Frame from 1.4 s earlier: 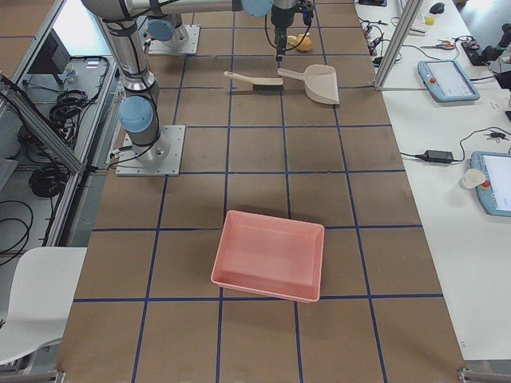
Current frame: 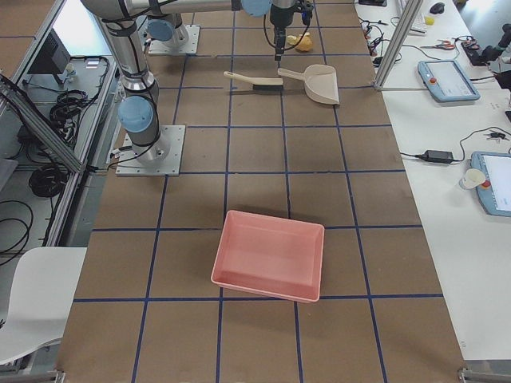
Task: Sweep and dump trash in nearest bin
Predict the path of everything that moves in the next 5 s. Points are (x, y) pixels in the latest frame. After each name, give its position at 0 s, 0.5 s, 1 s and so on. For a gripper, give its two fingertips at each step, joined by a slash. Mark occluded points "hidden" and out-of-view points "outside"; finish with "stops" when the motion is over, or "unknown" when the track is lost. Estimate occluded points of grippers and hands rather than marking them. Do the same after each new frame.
robot's left gripper: outside/(259, 3) (264, 2)/(265, 12) (276, 11)/(277, 20) (288, 25)/(289, 34) (292, 43)/(292, 52) (292, 56)/(292, 67) (288, 66)/(288, 77) (286, 69)/(286, 80) (286, 70)/(285, 80) stops
robot's right gripper: (277, 44)/(278, 60) (274, 47)/(275, 63) (266, 50)/(267, 66) (259, 52)/(259, 67) (257, 54)/(257, 68) stops

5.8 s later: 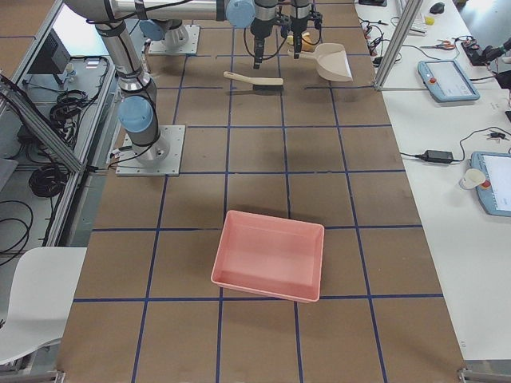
beige dustpan: (328, 61) (327, 37) (325, 13) (323, 1) (320, 0) (318, 0) (316, 0) stops
robot's left gripper: (296, 54)/(296, 58) (299, 23)/(300, 27) outside/(293, 1) outside outside outside stops
robot's right gripper: (257, 53)/(256, 68) (258, 51)/(257, 65) (255, 46)/(254, 59) (248, 46)/(244, 58) (238, 57)/(233, 68) (236, 65)/(232, 75) (236, 72)/(233, 83) (237, 72)/(234, 84) (236, 73)/(233, 84) (235, 77)/(233, 83) (235, 78)/(234, 82)

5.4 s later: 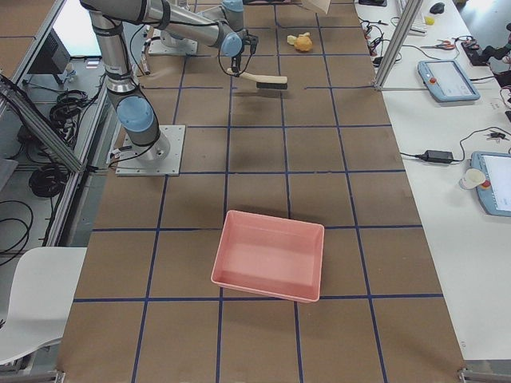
beige hand brush with black bristles: (262, 79) (271, 70) (280, 62) (284, 58) (287, 53) (291, 49) (294, 48) (296, 49) stops
beige dustpan: (313, 0) (307, 2) (302, 3) (299, 4) (296, 6) (294, 9) (294, 11) (296, 13) stops
robot's right gripper: (239, 73)/(238, 77) (246, 65)/(246, 69) (256, 59)/(256, 63) (259, 55)/(259, 59) (261, 55)/(261, 58) (266, 48)/(266, 52) (271, 44)/(271, 47) (274, 46)/(274, 50) stops

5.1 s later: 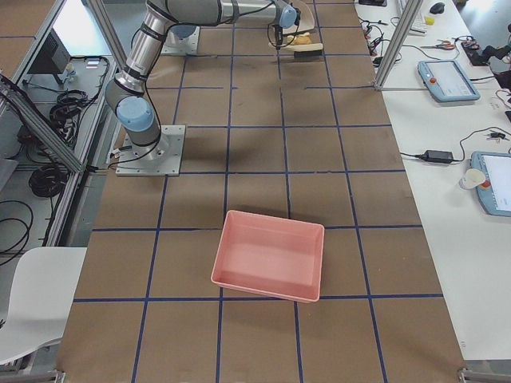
beige hand brush with black bristles: (299, 49) (299, 49) (299, 49) (299, 48) (298, 46) (297, 45) (297, 42) (296, 39) (295, 35) (293, 34) (291, 32)
round orange food piece: (303, 43) (303, 43) (303, 43) (303, 42) (302, 41) (301, 40) (301, 37) (302, 34) (302, 31) (301, 29) (300, 27)
pale bread piece: (292, 40) (292, 40) (292, 40) (292, 40) (292, 39) (291, 39) (292, 37) (292, 34) (292, 31) stops
small yellow piece: (304, 36) (304, 36) (304, 36) (304, 36) (304, 35) (303, 34) (303, 32) (303, 28) (303, 25) (303, 23) (303, 20)
robot's right gripper: (277, 46)/(278, 50) (277, 46)/(278, 50) (277, 46)/(277, 50) (277, 46)/(278, 49) (277, 46)/(278, 49) (277, 44)/(277, 48) (274, 42)/(275, 45) (274, 39)/(275, 42) (273, 35)/(273, 38) (271, 34)/(271, 37) (268, 32)/(269, 36)

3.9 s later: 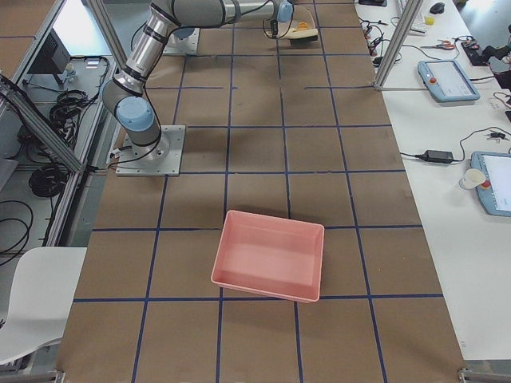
beige hand brush with black bristles: (295, 36) (293, 34) (292, 33) (290, 31) (290, 30) (291, 28) (293, 29) (293, 33) (292, 40) (290, 48) (283, 59)
robot's right gripper: (273, 35)/(274, 39) (271, 34)/(272, 37) (269, 33)/(269, 36) (268, 31)/(269, 34) (267, 30)/(268, 33) (268, 28)/(269, 31) (270, 28)/(270, 32) (271, 29)/(272, 32) (270, 36)/(270, 39) (267, 43)/(267, 47) (260, 52)/(259, 55)

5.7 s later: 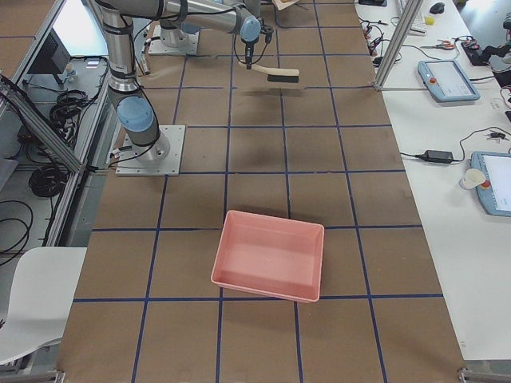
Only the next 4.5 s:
beige hand brush with black bristles: (274, 73) (272, 75) (272, 75) (272, 76) (268, 77) (265, 77) (263, 78) (261, 78) stops
robot's right gripper: (249, 66)/(249, 69) (247, 69)/(247, 72) (247, 70)/(246, 73) (248, 70)/(247, 73) (246, 73)/(246, 76) (243, 72)/(242, 75) (237, 72)/(237, 76) stops

